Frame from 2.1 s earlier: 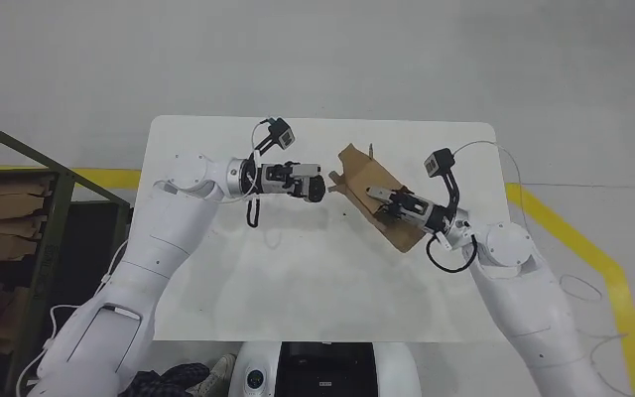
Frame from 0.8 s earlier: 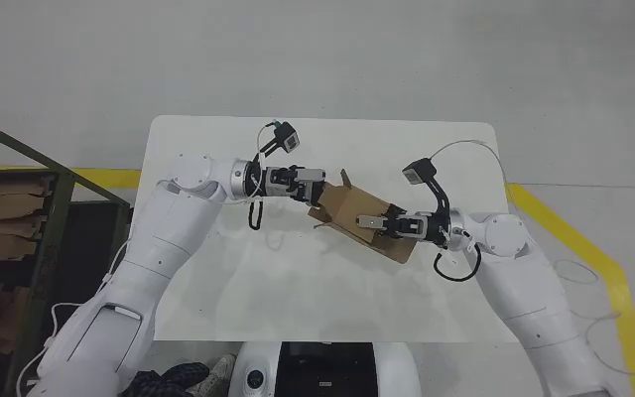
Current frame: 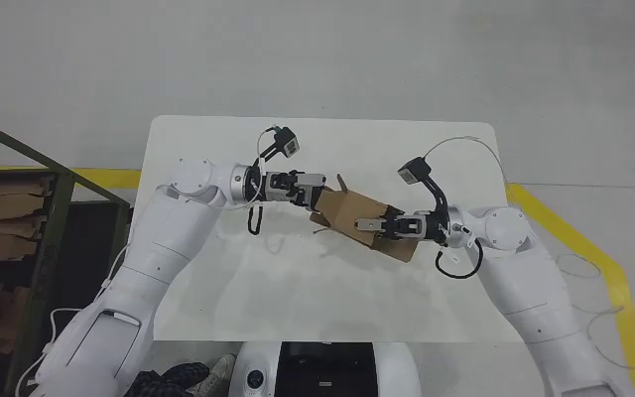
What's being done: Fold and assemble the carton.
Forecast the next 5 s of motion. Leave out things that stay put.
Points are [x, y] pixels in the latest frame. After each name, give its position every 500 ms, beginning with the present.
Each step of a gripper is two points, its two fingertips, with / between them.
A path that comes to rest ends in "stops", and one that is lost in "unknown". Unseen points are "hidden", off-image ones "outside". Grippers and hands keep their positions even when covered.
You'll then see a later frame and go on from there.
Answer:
brown cardboard carton: [363, 219] [362, 218] [360, 220] [362, 215] [371, 203] [377, 197] [368, 211] [363, 217] [361, 224] [358, 237] [352, 245]
robot's left gripper: [326, 200]/[323, 180] [328, 205]/[321, 182] [334, 206]/[327, 182] [335, 201]/[329, 176] [327, 202]/[317, 177] [329, 205]/[318, 181] [332, 202]/[321, 177] [335, 203]/[325, 178] [331, 198]/[320, 173] [318, 183]/[305, 157] [330, 192]/[320, 167]
robot's right gripper: [355, 224]/[355, 224] [353, 221]/[353, 221] [350, 223]/[349, 223] [346, 224]/[346, 224] [361, 210]/[360, 210] [371, 189]/[371, 189] [357, 211]/[357, 211] [348, 218]/[348, 219] [349, 221]/[348, 221] [348, 238]/[348, 238] [339, 250]/[339, 250]

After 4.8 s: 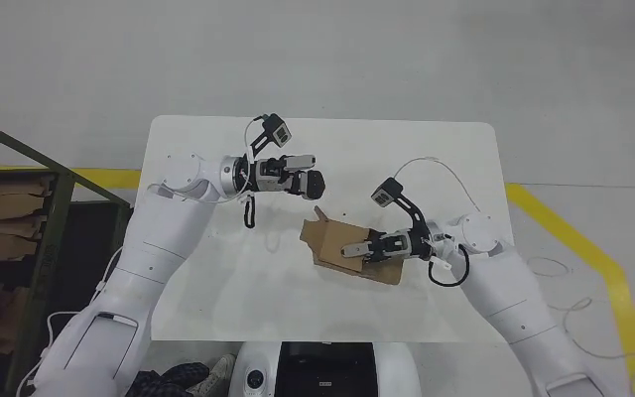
brown cardboard carton: [352, 249] [355, 238] [361, 230] [365, 231] [369, 232] [371, 233] [370, 233] [371, 233] [367, 234] stops
robot's left gripper: [324, 187]/[313, 161] [330, 194]/[319, 168] [329, 199]/[318, 172] [327, 202]/[315, 176] [328, 210]/[315, 185] [329, 215]/[316, 190] [331, 217]/[317, 191] [331, 219]/[317, 192] [334, 219]/[324, 194] [335, 217]/[327, 193] [330, 218]/[333, 200]
robot's right gripper: [341, 252]/[341, 252] [344, 234]/[343, 234] [349, 227]/[349, 227] [352, 230]/[352, 230] [360, 232]/[360, 232] [362, 230]/[362, 230] [361, 233]/[361, 233] [361, 232]/[361, 232] [357, 233]/[356, 233] stops

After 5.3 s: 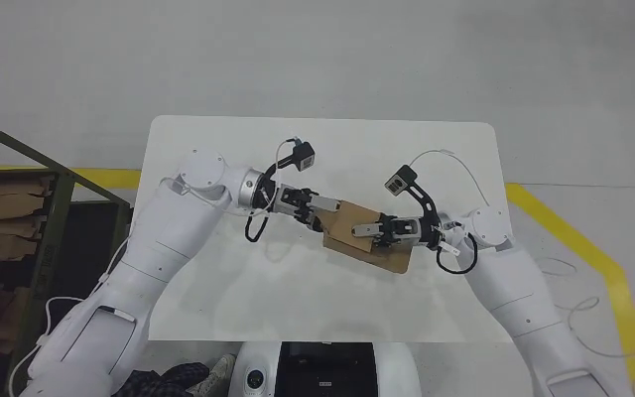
brown cardboard carton: [365, 235] [369, 235] [371, 234] [372, 234] [372, 234] [374, 236] [372, 237] [371, 238] [370, 239] [373, 238] [381, 236]
robot's left gripper: [328, 221]/[337, 207] [323, 220]/[336, 204] [319, 223]/[334, 206] [321, 225]/[337, 208] [322, 230]/[339, 215] [323, 233]/[341, 219] [327, 233]/[346, 219] [329, 233]/[348, 220] [331, 234]/[349, 221] [322, 227]/[338, 211] [312, 195]/[325, 205]
robot's right gripper: [352, 231]/[352, 231] [357, 230]/[357, 230] [363, 230]/[363, 230] [362, 233]/[361, 233] [362, 228]/[362, 228] [362, 230]/[362, 230] [362, 232]/[361, 232] [361, 234]/[360, 234] [361, 234]/[360, 234] [364, 233]/[364, 233] [369, 225]/[369, 226]

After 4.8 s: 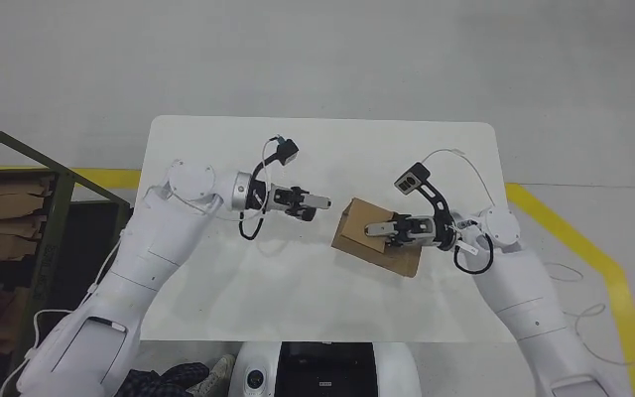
brown cardboard carton: [377, 237] [386, 233] [385, 230] [384, 226] [380, 222] [375, 220] [367, 225] [363, 229] stops
robot's left gripper: [315, 210]/[329, 204] [308, 169]/[316, 196] [304, 150]/[319, 197] [304, 151]/[319, 198] [301, 153]/[313, 203] [321, 167]/[327, 227] [331, 185]/[330, 248] [337, 193]/[333, 255] [339, 195]/[333, 256] [342, 202]/[337, 253] [343, 206]/[340, 247]
robot's right gripper: [365, 230]/[365, 230] [376, 222]/[375, 223] [373, 214]/[373, 214] [373, 214]/[373, 214] [368, 211]/[367, 212] [355, 213]/[355, 213] [347, 221]/[347, 221] [342, 228]/[342, 229] stops

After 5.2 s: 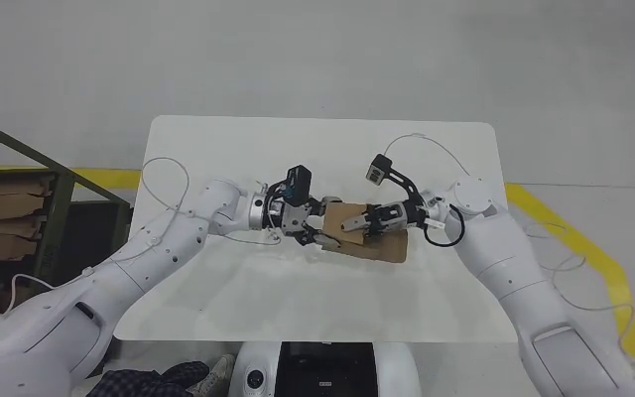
brown cardboard carton: [363, 232] [359, 225] [354, 220] [355, 217] [357, 215] [357, 215] [357, 215] [354, 210] [347, 200] [347, 202] [350, 207]
robot's left gripper: [342, 206]/[339, 246] [339, 202]/[337, 240] [333, 197]/[332, 236] [333, 193]/[334, 236] [338, 192]/[339, 233] [341, 193]/[342, 233] [340, 193]/[342, 233] [328, 190]/[332, 227] [322, 180]/[327, 214] [329, 188]/[333, 222] [330, 189]/[334, 223]
robot's right gripper: [342, 227]/[341, 228] [362, 210]/[349, 230] [372, 205]/[365, 216] [354, 213]/[354, 213] [341, 214]/[341, 214] [332, 218]/[332, 218] [334, 218]/[334, 218] [363, 204]/[363, 204] [367, 220]/[367, 220] [358, 214]/[358, 214] [356, 211]/[356, 211]

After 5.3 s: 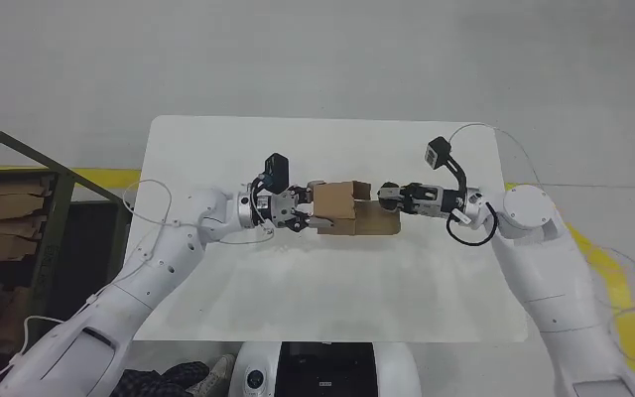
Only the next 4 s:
robot's right gripper: [377, 193]/[377, 193] [360, 196]/[361, 197] [357, 199]/[357, 199] [400, 207]/[400, 207] [365, 217]/[365, 217] [359, 214]/[359, 214] [366, 207]/[366, 210] stops

